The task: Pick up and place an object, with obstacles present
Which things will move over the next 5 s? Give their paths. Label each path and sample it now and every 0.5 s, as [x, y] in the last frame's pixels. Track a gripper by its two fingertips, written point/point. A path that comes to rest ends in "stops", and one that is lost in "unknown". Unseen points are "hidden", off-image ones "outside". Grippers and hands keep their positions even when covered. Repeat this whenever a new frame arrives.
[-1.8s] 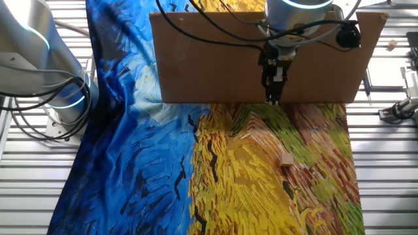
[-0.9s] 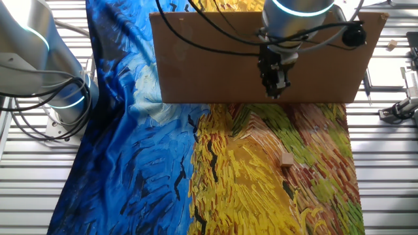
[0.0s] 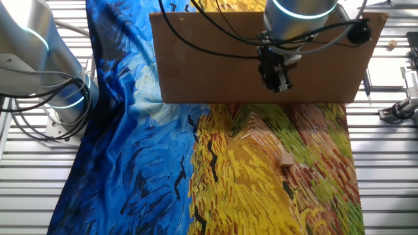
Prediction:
gripper: [266, 84]/[266, 84] [266, 84]/[266, 84] [265, 84]/[265, 84] [265, 84]/[265, 84] [265, 84]/[265, 84] [265, 84]/[265, 84] [265, 84]/[265, 84] [269, 100]/[269, 100] [276, 120]/[276, 120] [278, 126]/[278, 126] [278, 126]/[278, 126]

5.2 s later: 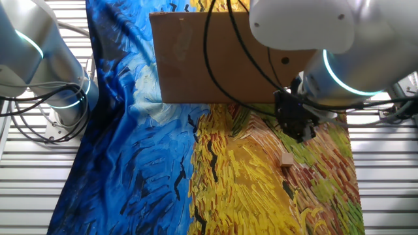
gripper: [278, 126]/[278, 126] [278, 126]/[278, 126] [279, 132]/[279, 132] [283, 151]/[283, 151] [290, 160]/[290, 160] [290, 157]/[290, 157] [290, 156]/[290, 156] [289, 156]/[289, 156] [289, 156]/[289, 156] [290, 157]/[290, 157] [296, 161]/[296, 161]

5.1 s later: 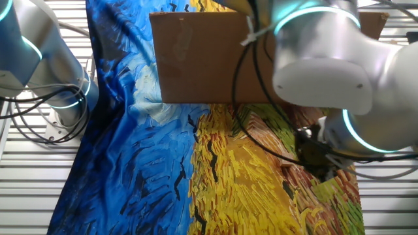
gripper: [299, 161]/[299, 161] [308, 164]/[308, 164] [309, 166]/[309, 166] [309, 165]/[309, 165] [308, 165]/[308, 165] [308, 165]/[309, 165] [305, 163]/[311, 168] [297, 154]/[318, 168] [295, 151]/[322, 169] stops

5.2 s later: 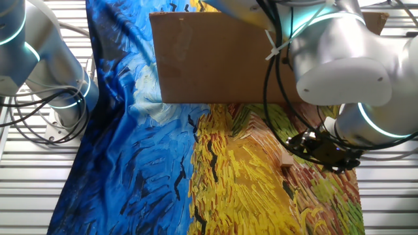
gripper: [293, 153]/[322, 169] [291, 152]/[320, 167] [283, 151]/[311, 164] [282, 154]/[310, 167] [281, 153]/[308, 165] [281, 152]/[308, 165] [281, 152]/[308, 166] [281, 153]/[308, 166] [281, 156]/[308, 168] [279, 157]/[306, 168] [277, 157]/[304, 168]

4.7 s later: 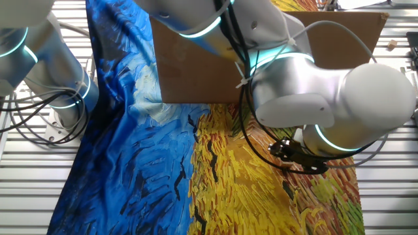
gripper: [277, 157]/[304, 168] [277, 157]/[304, 168] [277, 157]/[302, 166] [277, 158]/[297, 166] [277, 158]/[296, 165] [280, 158]/[293, 163] stops

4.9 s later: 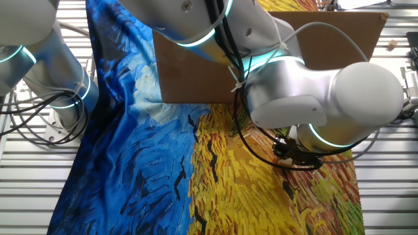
small wooden cube: [285, 159] [286, 159] [291, 157] [299, 161] [298, 161] [297, 162] [295, 163] [295, 163] [295, 163] [287, 146] [279, 125]
gripper: [281, 158]/[291, 162] [283, 158]/[292, 162] [286, 155]/[295, 160] [293, 158]/[304, 163] [290, 157]/[301, 163] [292, 157]/[302, 163] [291, 158]/[301, 163] [291, 158]/[301, 163] [291, 158]/[302, 163] [285, 149]/[296, 155] [272, 114]/[283, 121]

